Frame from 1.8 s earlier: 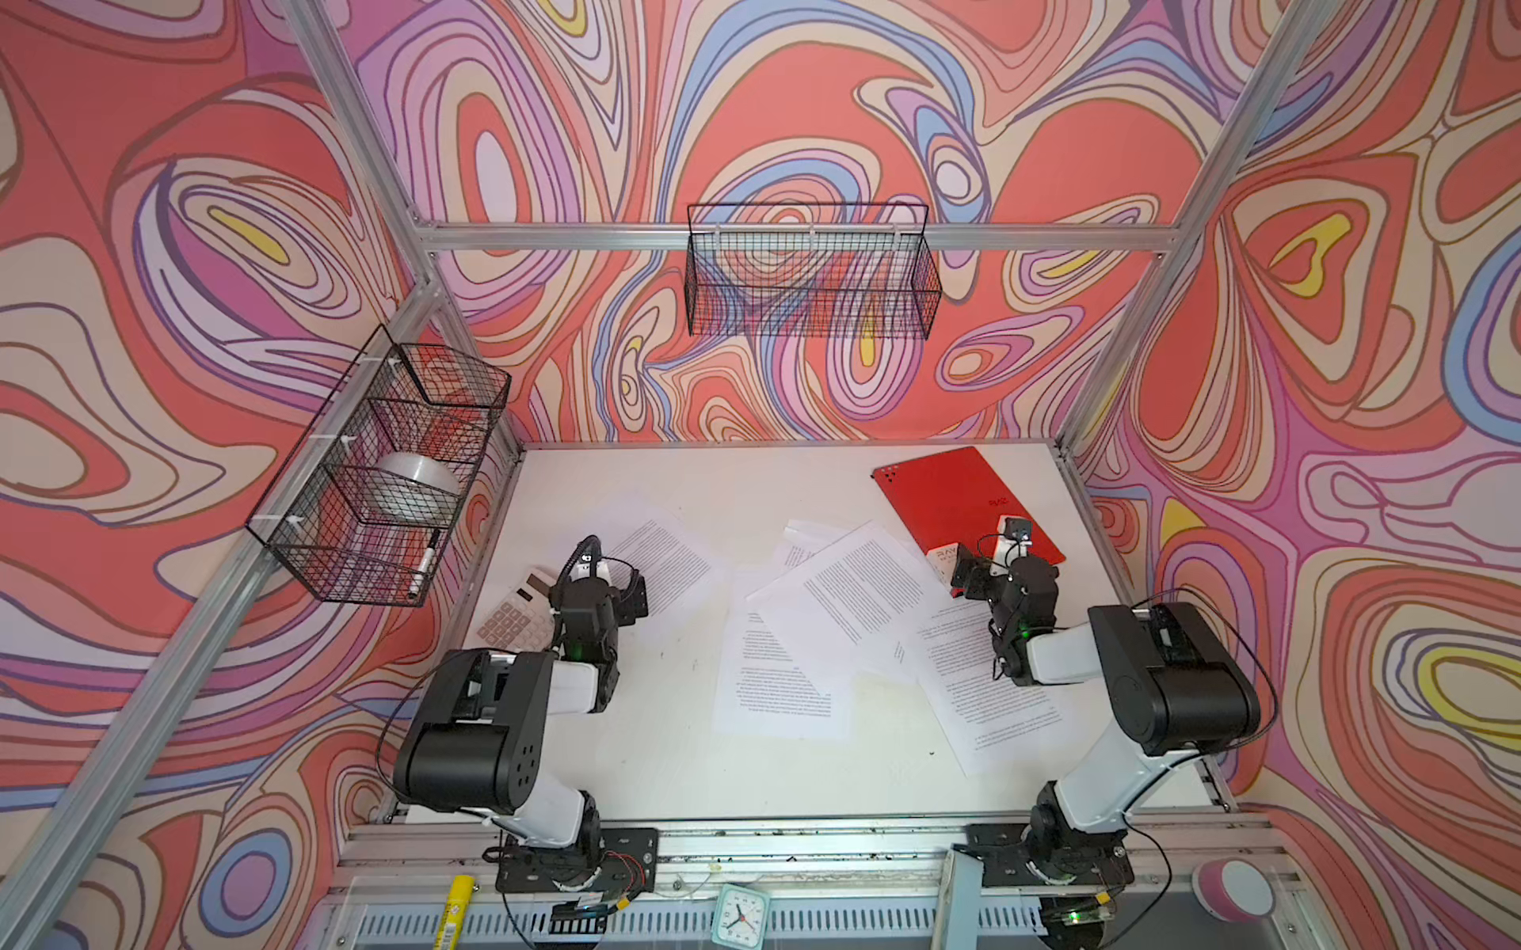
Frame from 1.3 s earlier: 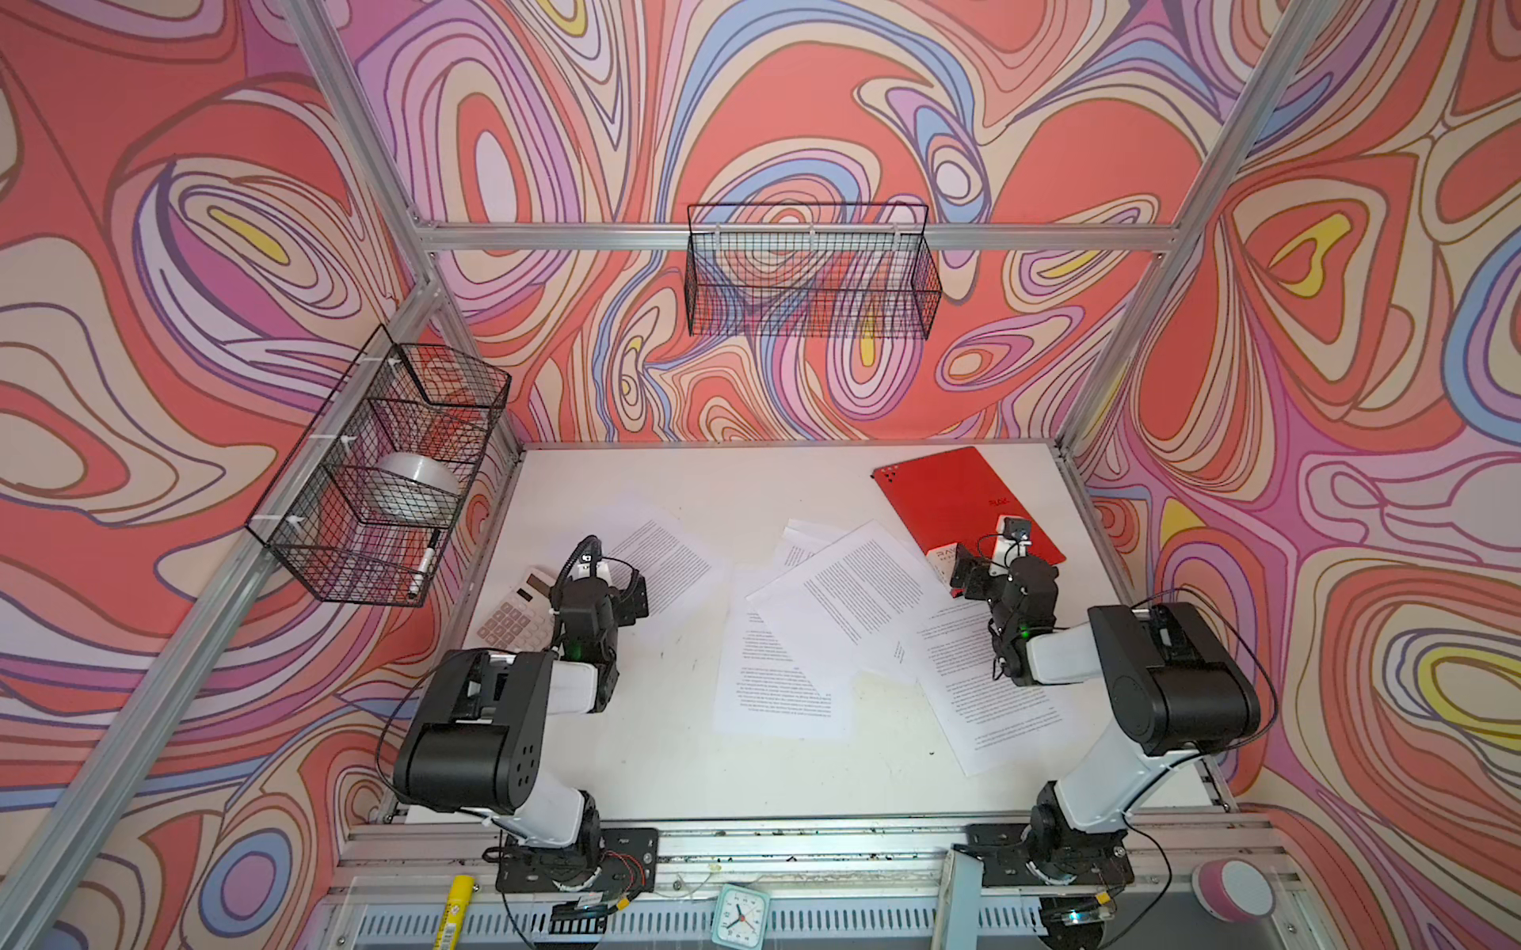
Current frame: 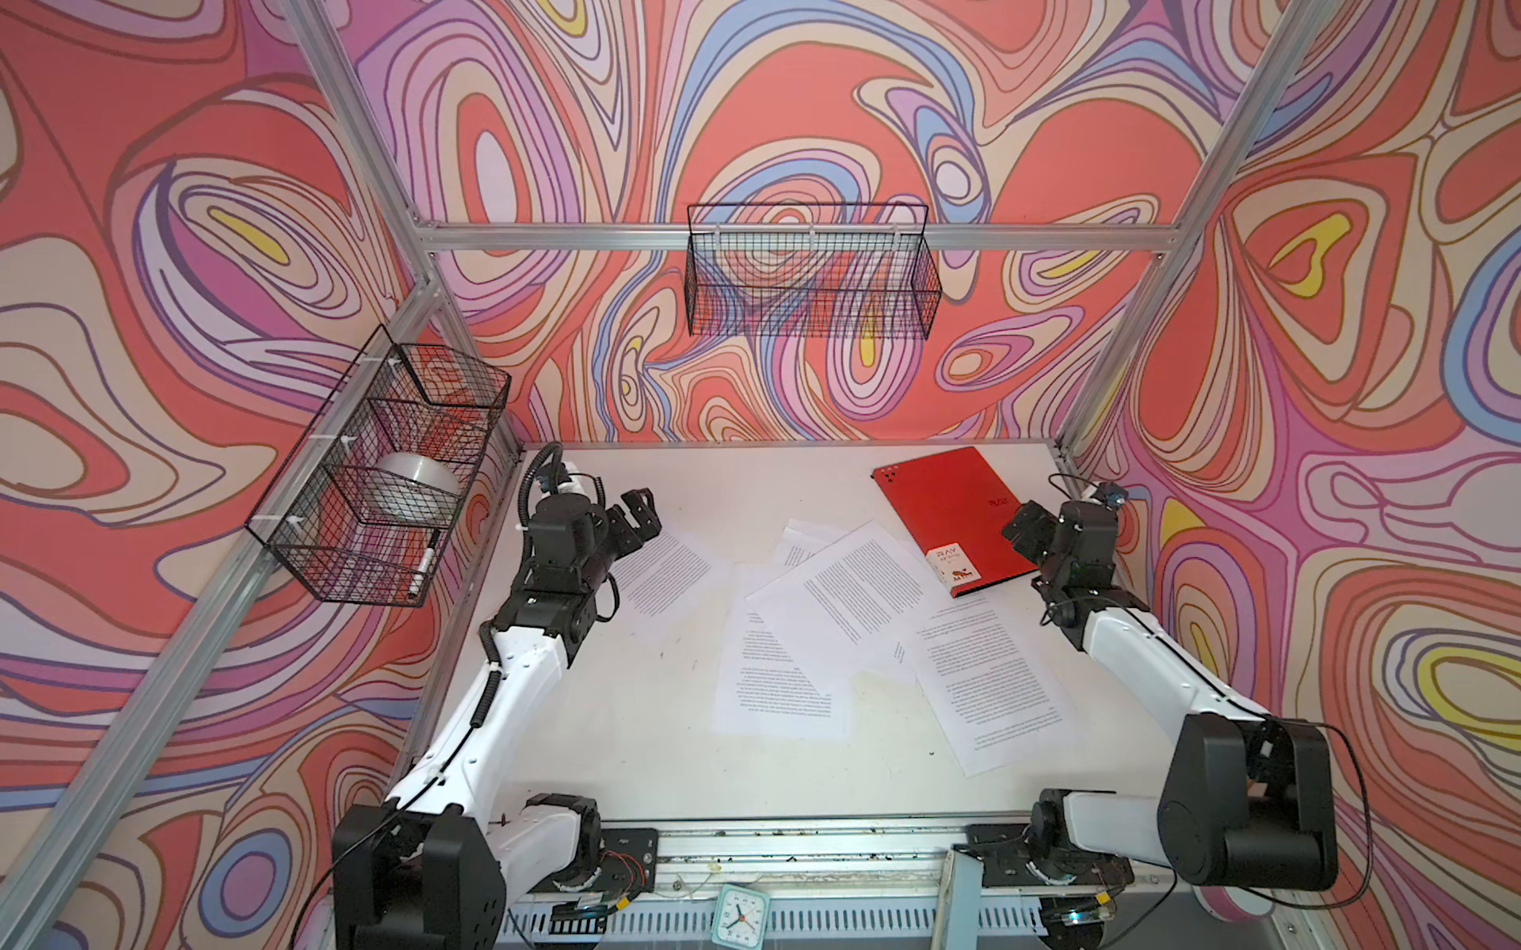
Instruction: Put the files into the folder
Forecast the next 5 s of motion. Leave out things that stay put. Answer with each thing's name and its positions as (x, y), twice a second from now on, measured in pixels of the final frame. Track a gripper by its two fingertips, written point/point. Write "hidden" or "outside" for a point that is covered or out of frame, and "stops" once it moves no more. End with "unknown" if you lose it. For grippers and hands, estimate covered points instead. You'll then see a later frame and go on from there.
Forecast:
red folder with black interior: (965, 515) (965, 515) (965, 515) (971, 506) (979, 492) (948, 531) (916, 571) (866, 591) (821, 579) (819, 547) (804, 536)
printed white paper sheet: (986, 682) (986, 682) (986, 682) (989, 677) (993, 670) (987, 668) (982, 666) stops
printed white paper sheet: (787, 653) (787, 653) (787, 653) (787, 653) (787, 653) (787, 653) (787, 653) (780, 656) (762, 654) (753, 635) (753, 614)
robot's left gripper: (595, 518)/(647, 492) (648, 547)/(696, 529) (653, 556)/(700, 541) (654, 561)/(701, 546) (647, 566)/(696, 552) (628, 573)/(682, 560) (620, 589)/(676, 573) (600, 581)/(661, 563) (591, 576)/(653, 556) stops
robot's right gripper: (1020, 506)/(1069, 539) (977, 556)/(991, 586) (978, 551)/(985, 580) (978, 545)/(978, 559) (989, 528)/(989, 528) (948, 511)/(948, 511) (874, 553)/(875, 553) (797, 599)/(798, 599) (765, 621)/(766, 621) (776, 564)/(776, 564) (749, 587)/(773, 570)

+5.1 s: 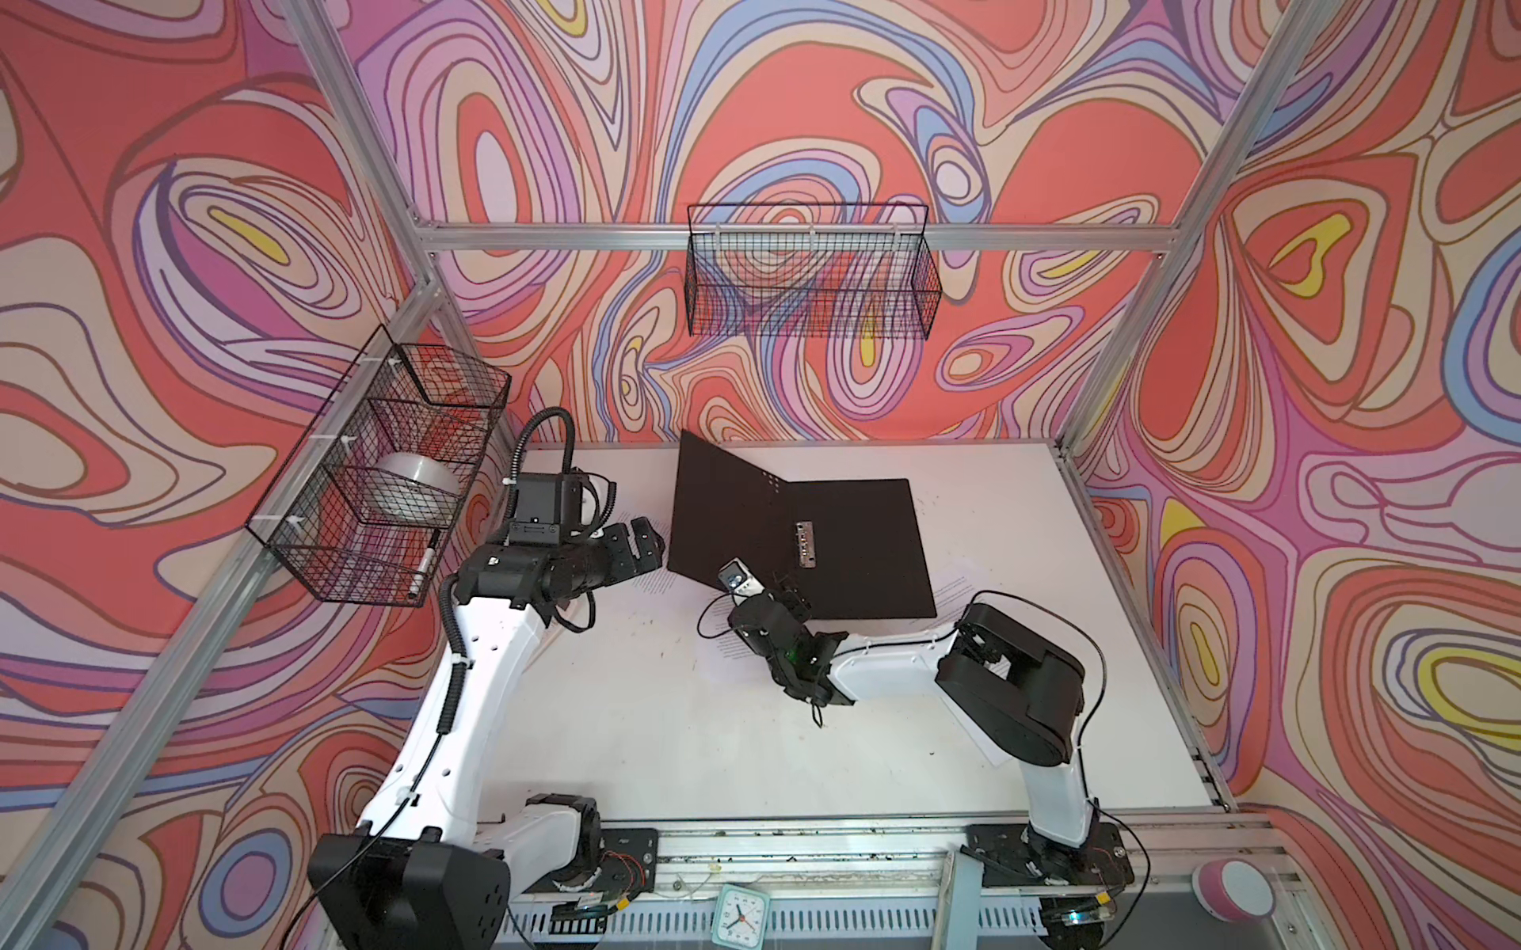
robot's left gripper: (602, 564)/(660, 543) (653, 560)/(704, 540) (698, 576)/(740, 553) (697, 595)/(738, 570) stops
robot's right gripper: (741, 599)/(775, 575) (765, 555)/(792, 546) (803, 559)/(811, 559) (804, 561)/(809, 561) (803, 558)/(805, 558) (799, 556)/(803, 556) (801, 556)/(801, 556) (805, 558)/(806, 558) (802, 545)/(808, 547) (816, 554)/(821, 556) (795, 519)/(797, 519)

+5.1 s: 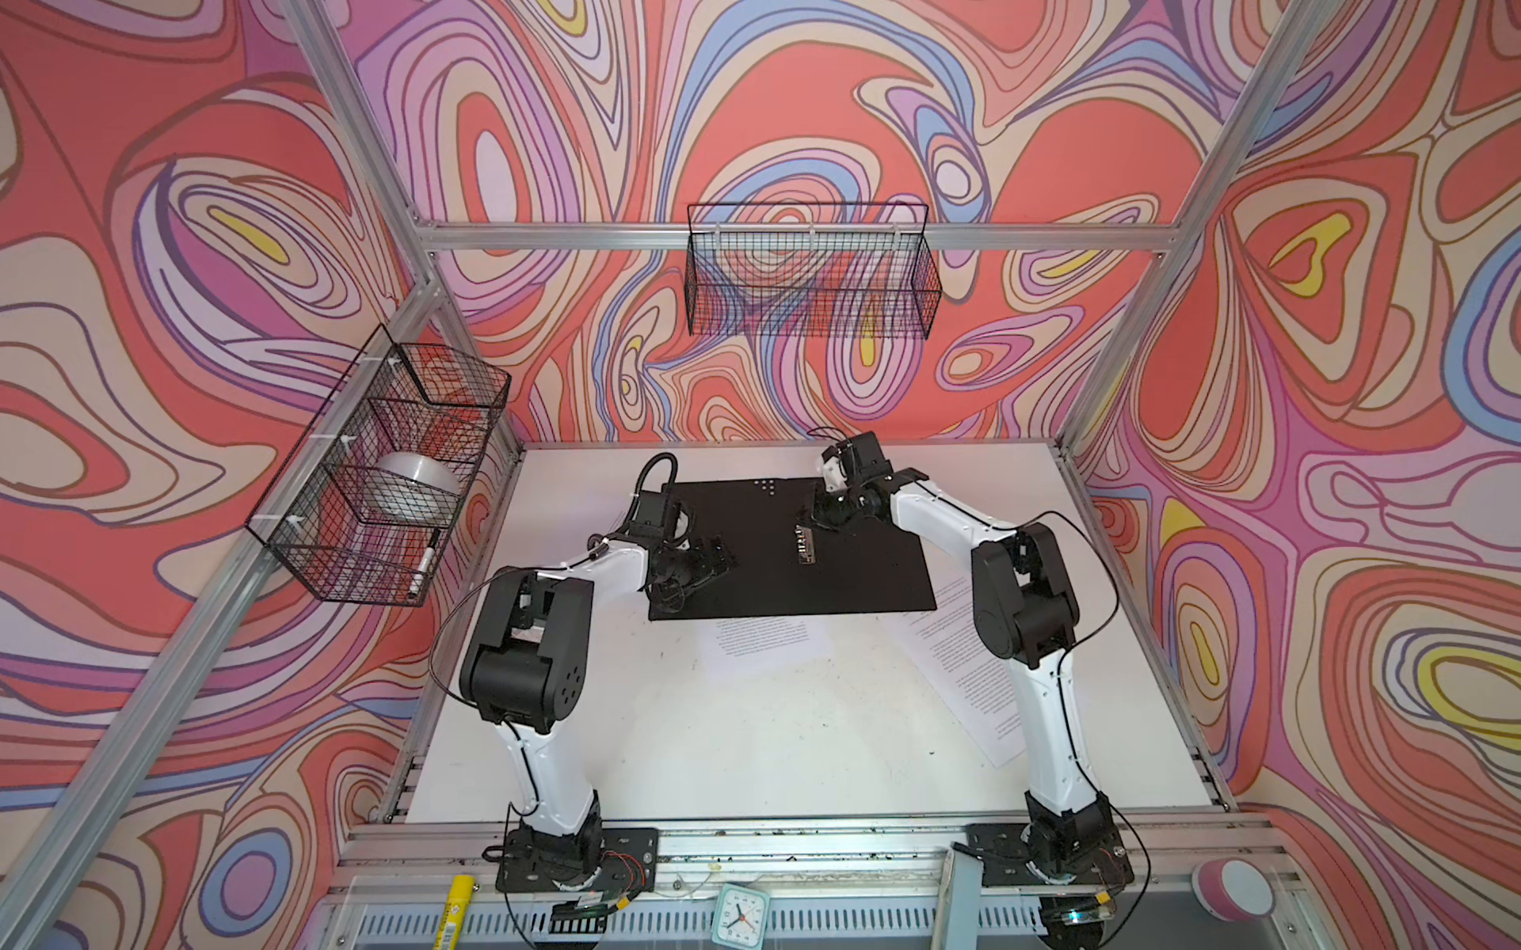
printed white paper sheet: (974, 665) (984, 674) (991, 679) (991, 679) (991, 679) (991, 676) (988, 670) (986, 667) (986, 667) (948, 669) (905, 669)
robot's left gripper: (695, 587)/(735, 565) (695, 587)/(735, 564) (695, 587)/(734, 564) (695, 587)/(734, 564) (695, 587)/(734, 563) (694, 584)/(727, 556) (734, 590)/(772, 566) (831, 652)/(877, 643) (853, 638)/(897, 627) (837, 600)/(878, 585) (838, 617)/(885, 609)
robot's right gripper: (795, 519)/(798, 520) (808, 542)/(818, 546) (820, 547)/(831, 552) (812, 557)/(821, 560) (799, 516)/(805, 518) (800, 498)/(823, 505) (989, 546)/(1018, 574) (1034, 604)/(1061, 641) (1025, 605)/(1050, 642) (992, 599)/(1012, 633) (941, 610)/(962, 642)

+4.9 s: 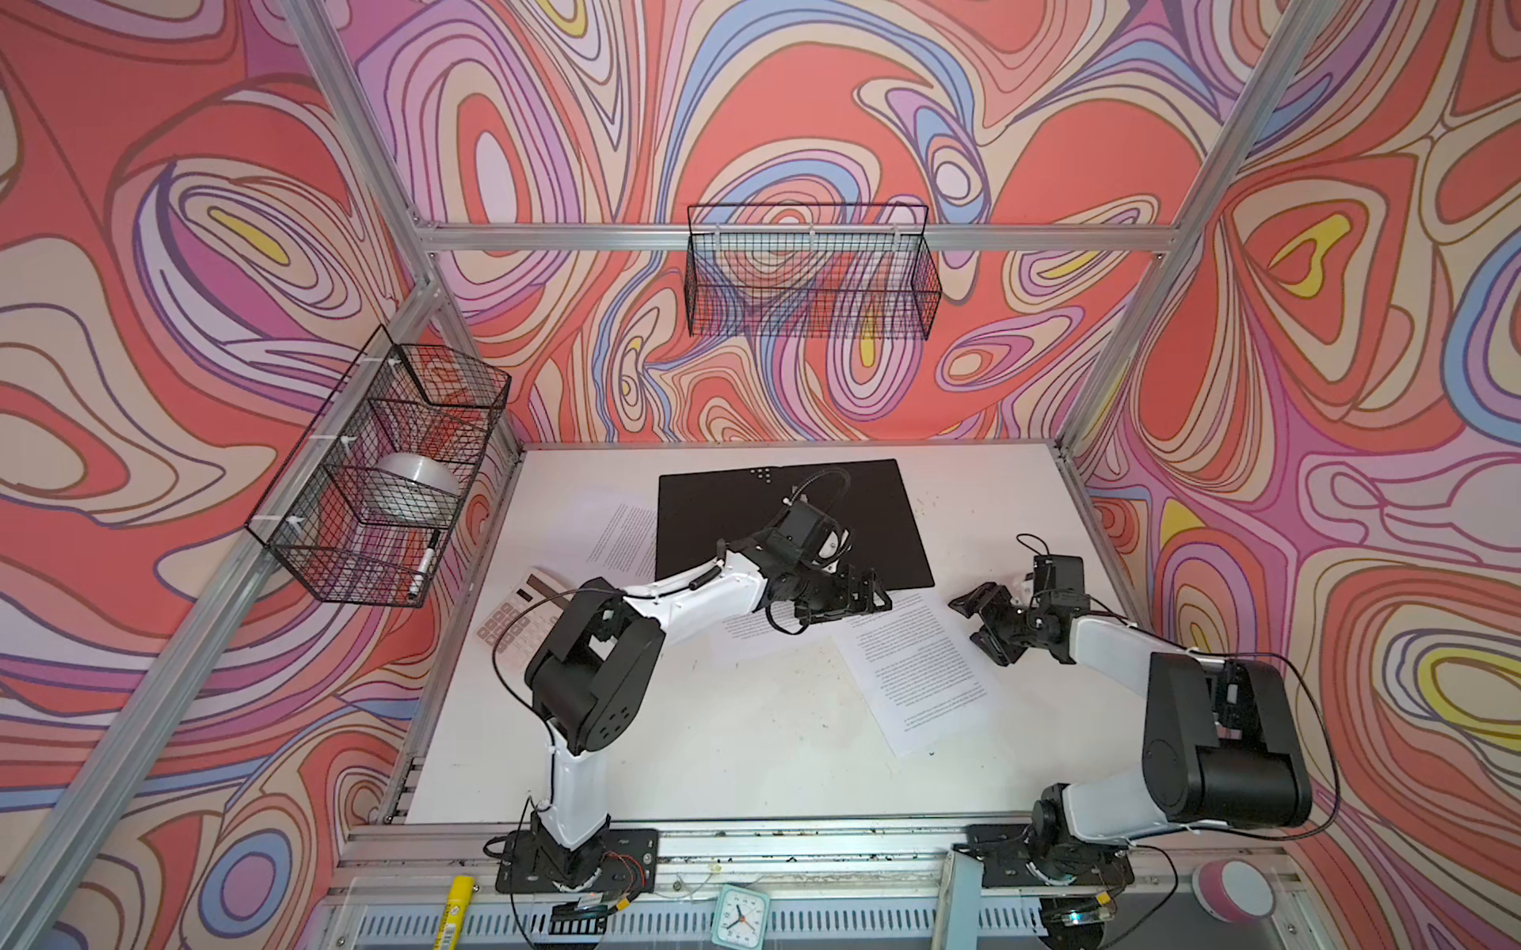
printed white paper sheet: (915, 670) (865, 667) (877, 672) (883, 674) (886, 674) (886, 674) (885, 670) (886, 669) (890, 674) (886, 674) (901, 674)
robot's left gripper: (843, 613)/(889, 604) (808, 642)/(854, 634) (804, 652)/(851, 643) (815, 648)/(861, 639) (833, 654)/(877, 645) (833, 656)/(876, 648) (831, 656)/(875, 654) (831, 656)/(875, 655) (831, 656)/(874, 655) (832, 655)/(874, 653) (814, 645)/(862, 640)
robot's right gripper: (951, 606)/(972, 638) (900, 633)/(926, 662) (906, 640)/(940, 663) (920, 633)/(957, 656) (928, 645)/(964, 670) (921, 645)/(956, 671) (892, 623)/(926, 650) (891, 601)/(920, 624) (902, 623)/(917, 636) (918, 645)/(919, 645) (942, 649)/(943, 650)

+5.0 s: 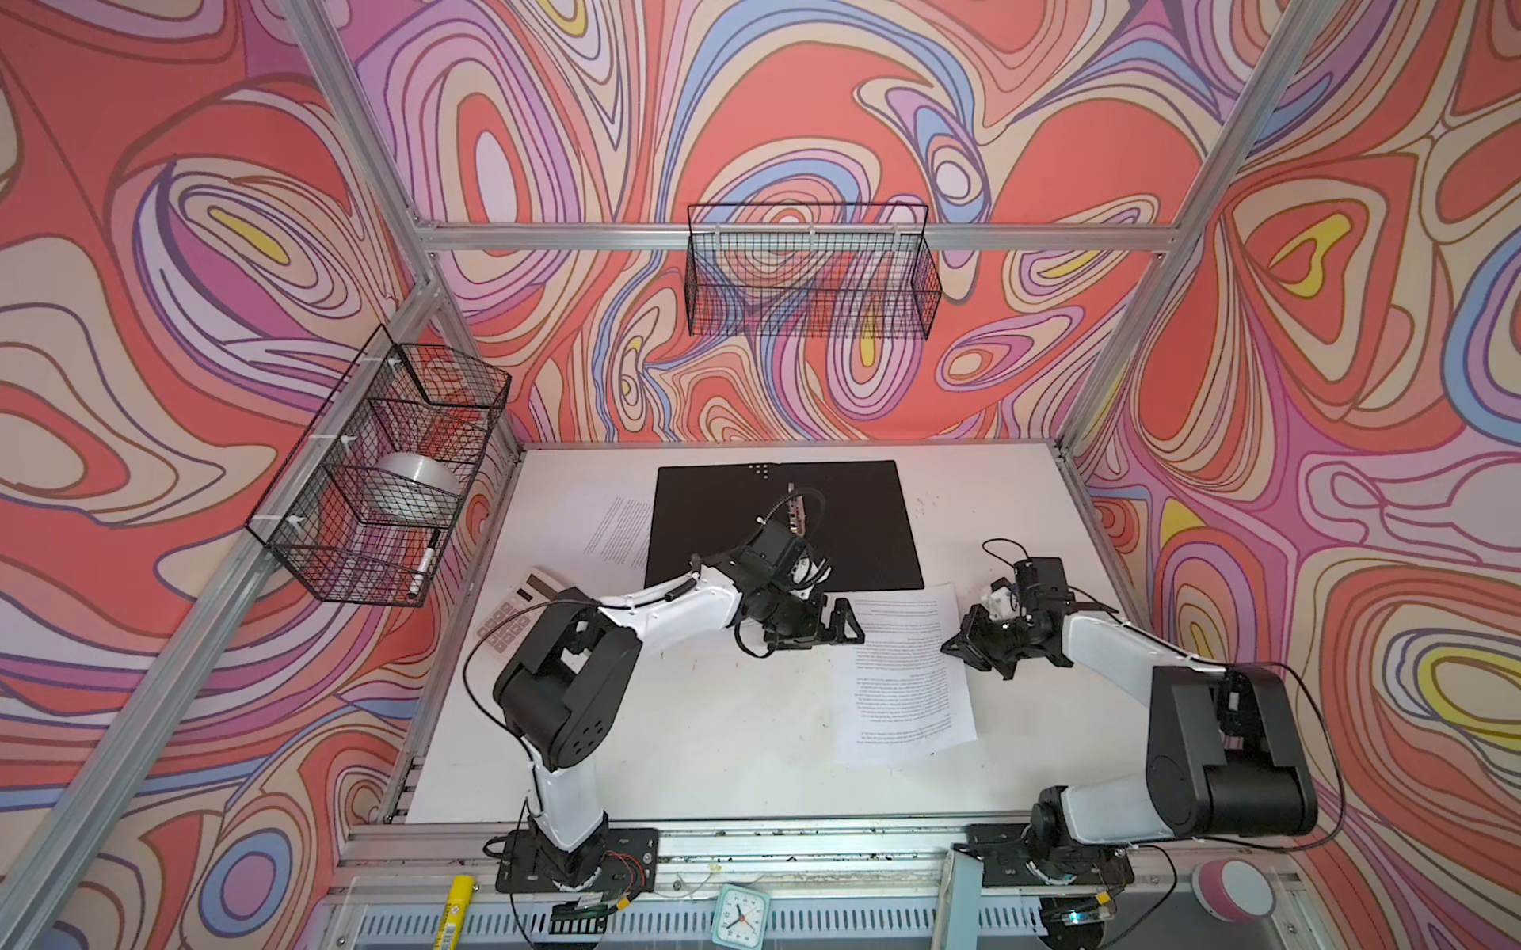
printed white paper sheet: (901, 674) (950, 654) (962, 585) (886, 494) (863, 492) (858, 515) stops
robot's left gripper: (814, 645)/(862, 640) (745, 583)/(795, 588) (689, 571)/(746, 579) stops
robot's right gripper: (942, 649)/(943, 650) (980, 611)/(981, 611) (974, 543)/(975, 543) (892, 464)/(892, 464) (896, 464)/(897, 464) (894, 496)/(894, 497) stops

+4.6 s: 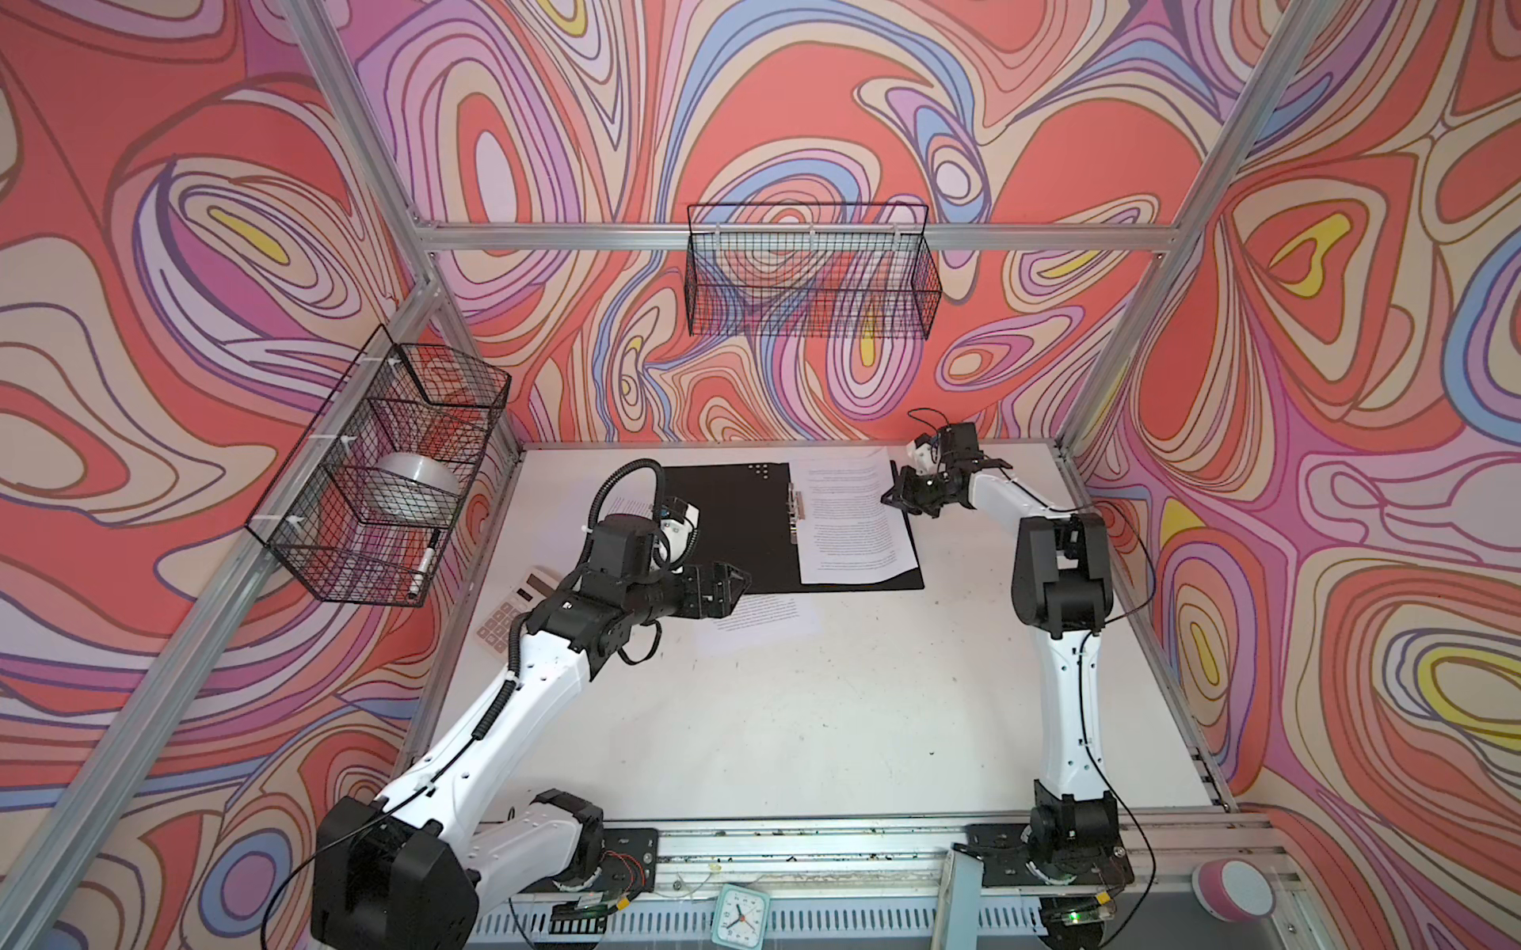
robot's left gripper: (695, 576)/(747, 579) (695, 576)/(747, 579) (696, 576)/(747, 579) (697, 576)/(748, 579) (695, 576)/(747, 578) (702, 588)/(749, 583) (688, 669)/(729, 646) (701, 658)/(738, 630) (698, 648)/(731, 616) (682, 640)/(714, 607) (686, 634)/(717, 604)
robot's right gripper: (882, 499)/(883, 499) (882, 501)/(883, 501) (879, 499)/(887, 504) (874, 495)/(895, 505) (878, 493)/(911, 507) (884, 475)/(915, 485) (816, 584)/(842, 588) (805, 601)/(832, 605) (794, 611)/(820, 613) (786, 608)/(811, 612) (771, 602)/(797, 610)

